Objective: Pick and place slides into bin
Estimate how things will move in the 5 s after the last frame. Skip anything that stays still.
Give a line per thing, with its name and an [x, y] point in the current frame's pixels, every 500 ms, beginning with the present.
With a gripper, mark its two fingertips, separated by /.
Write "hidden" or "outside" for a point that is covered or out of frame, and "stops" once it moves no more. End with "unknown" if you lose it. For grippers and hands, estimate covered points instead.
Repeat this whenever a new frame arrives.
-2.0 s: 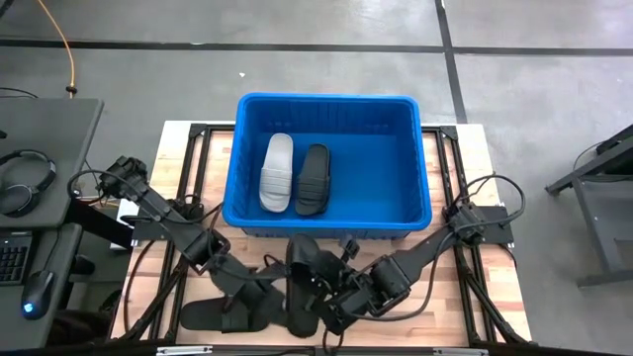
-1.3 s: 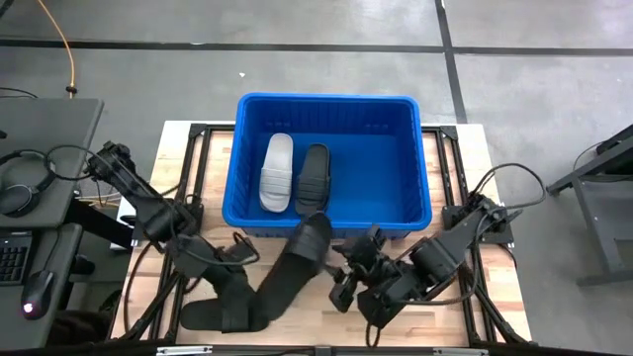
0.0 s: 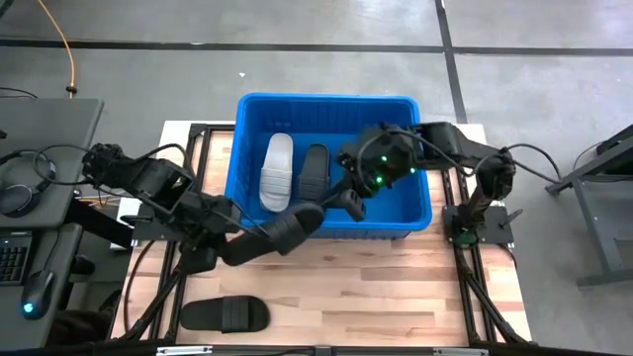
black slide sandal: [274, 234] [279, 241] [288, 235] [291, 230] [291, 226] [299, 201] [317, 168] [323, 146] [287, 147] [291, 136] [294, 124]
robot's left gripper: [226, 251]/[225, 256] [231, 251]/[230, 256] [241, 244]/[240, 248] [244, 243]/[243, 247] [245, 239]/[244, 243] [257, 202]/[257, 214] [244, 159]/[249, 172] [231, 154]/[230, 165] [245, 150]/[244, 158] [234, 151]/[230, 160] [242, 151]/[240, 156]
robot's right gripper: [322, 207]/[325, 198] [341, 209]/[342, 201] [330, 227]/[331, 217] [326, 218]/[328, 209] [327, 221]/[327, 220] [340, 191]/[340, 190] [364, 175]/[364, 174] [371, 158]/[372, 157] [327, 170]/[327, 170] [321, 166]/[321, 165] [319, 171]/[319, 171]

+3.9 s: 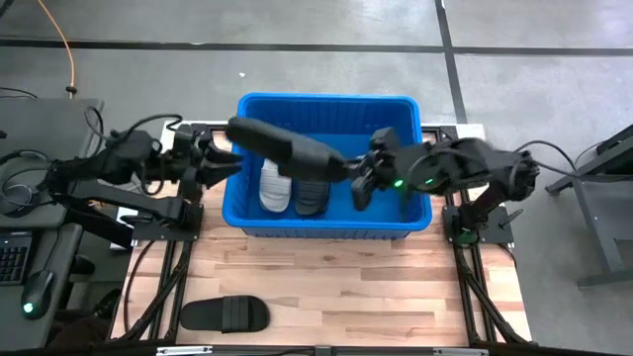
black slide sandal: [287, 149] [290, 138] [293, 127] [297, 121] [304, 135] [310, 149] [314, 146] [297, 156] [286, 175] [288, 180] [285, 175]
robot's left gripper: [243, 154]/[241, 162] [238, 151]/[235, 161] [240, 151]/[237, 156] [243, 157]/[241, 161] [235, 157]/[233, 161] [235, 158]/[232, 162] [241, 165]/[239, 167] [253, 175]/[252, 176] [258, 167]/[256, 167] [256, 160]/[254, 160] [255, 159]/[253, 159]
robot's right gripper: [339, 163]/[340, 163] [316, 166]/[317, 166] [319, 175]/[319, 174] [319, 156]/[319, 157] [327, 159]/[327, 160] [325, 178]/[325, 179] [324, 174]/[324, 175] [317, 202]/[317, 202] [310, 219]/[310, 219] stops

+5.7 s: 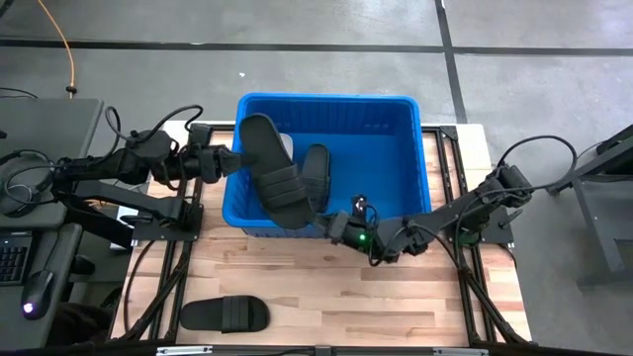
black slide sandal: [276, 172] [271, 181] [288, 178] [310, 162] [328, 154] [357, 159] [363, 166] [362, 174] [360, 180] [354, 179] [354, 179]
robot's left gripper: [257, 157]/[257, 157] [251, 169]/[251, 170] [276, 160]/[276, 161] [295, 143]/[296, 143] [309, 138]/[310, 137] [345, 142]/[347, 141] [351, 153]/[353, 153] [353, 160]/[355, 159] [353, 159]/[360, 157] [361, 159]/[364, 158] [373, 142]/[375, 141]
robot's right gripper: [302, 214]/[302, 214] [324, 218]/[326, 216] [369, 192]/[373, 190] [381, 186]/[385, 182] [381, 189]/[385, 186] [386, 184]/[390, 182] [392, 180]/[396, 177] stops

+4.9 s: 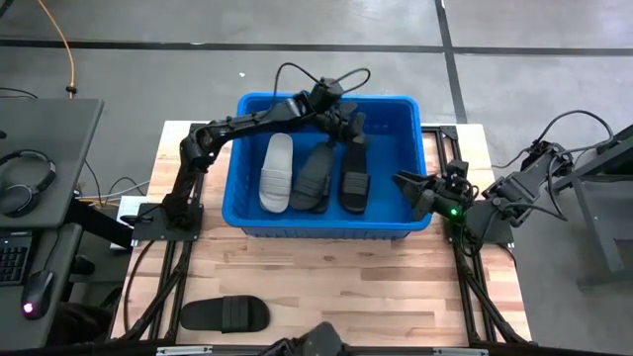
robot's left gripper: [370, 144]/[372, 143] [371, 145]/[372, 146] [312, 147]/[313, 148] [246, 160]/[246, 161] [212, 170]/[211, 171] [207, 172]/[206, 173] [207, 172]/[207, 173] [211, 201]/[210, 202] [207, 215]/[206, 216] [192, 229]/[190, 229] [197, 276]/[195, 276]
robot's right gripper: [392, 177]/[396, 174] [390, 182]/[395, 178] [387, 182]/[392, 178] [365, 206]/[371, 202] [358, 278]/[362, 274] [328, 328]/[331, 328] [319, 337]/[321, 338] [322, 328]/[324, 328] [347, 285]/[349, 279] [376, 251]/[379, 244] [378, 247]/[383, 240]

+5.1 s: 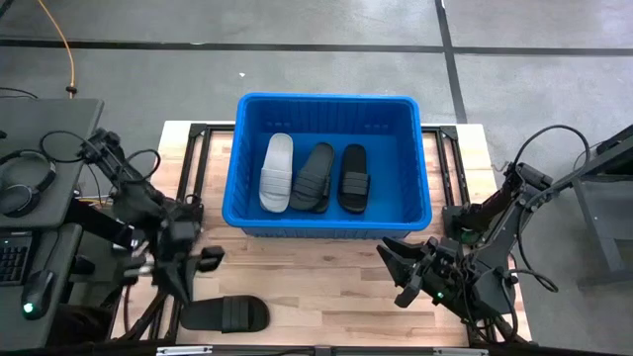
black slide sandal: [225, 313] [225, 313] [225, 313] [225, 313] [225, 313] [225, 313] [230, 312] [243, 310] [267, 297] [294, 276] [310, 251]
robot's left gripper: [191, 302]/[189, 302] [233, 291]/[233, 292] [249, 303]/[250, 304] [249, 307]/[250, 307] [227, 306]/[235, 308] [208, 308]/[225, 312] [232, 325]/[244, 327] [253, 322]/[254, 322] [281, 314]/[281, 315] [301, 296]/[301, 296] [310, 273]/[310, 273]
robot's right gripper: [378, 247]/[383, 240] [385, 258]/[389, 248] [410, 274]/[412, 261] [411, 275]/[415, 261] [411, 275]/[415, 260] [410, 276]/[414, 261] [411, 273]/[415, 258] [411, 273]/[415, 258] [411, 272]/[415, 258] [421, 265]/[420, 252] [391, 235]/[391, 225]

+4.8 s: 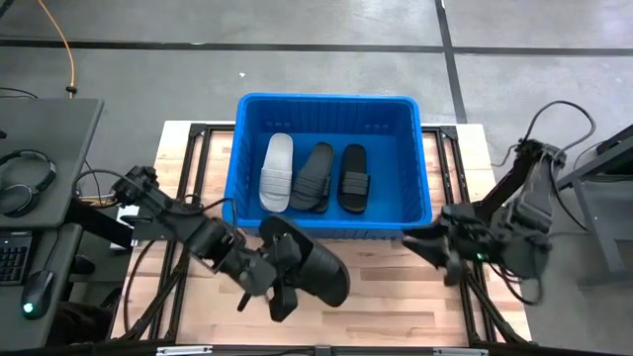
black slide sandal: [305, 260] [315, 240] [320, 233] [325, 216] [325, 215] [325, 217] [325, 218] [320, 212] [343, 173] [362, 147] [362, 146]
robot's left gripper: [310, 283]/[310, 283] [313, 264]/[313, 264] [317, 253]/[317, 253] [322, 237]/[322, 237] [322, 236]/[322, 236] [322, 238]/[322, 238] [324, 237]/[324, 237] [324, 234]/[324, 235] [319, 214]/[319, 222] [297, 185]/[296, 191] [276, 161]/[275, 165]
robot's right gripper: [404, 247]/[404, 237] [367, 222]/[369, 214] [336, 206]/[341, 201] [333, 190]/[338, 186] [331, 185]/[334, 181] [334, 193]/[336, 189] [328, 199]/[330, 195] [323, 199]/[323, 198] [348, 172]/[349, 172] [373, 136]/[373, 136] [372, 135]/[372, 135]

